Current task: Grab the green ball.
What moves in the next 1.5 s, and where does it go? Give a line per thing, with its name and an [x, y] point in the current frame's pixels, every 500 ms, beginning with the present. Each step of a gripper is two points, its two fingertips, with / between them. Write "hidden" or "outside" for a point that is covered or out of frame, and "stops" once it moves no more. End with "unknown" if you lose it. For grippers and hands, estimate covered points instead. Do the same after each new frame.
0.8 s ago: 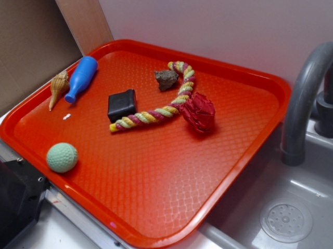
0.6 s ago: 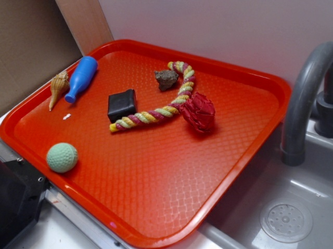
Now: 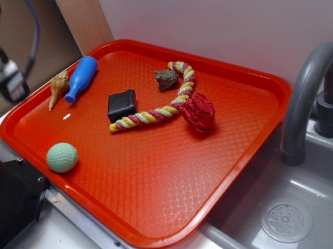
green ball: [62, 158] [62, 158] [66, 157] [69, 153]
black robot gripper: outside [25, 115]/[56, 145] [44, 135]/[74, 163] [57, 143]/[85, 166]

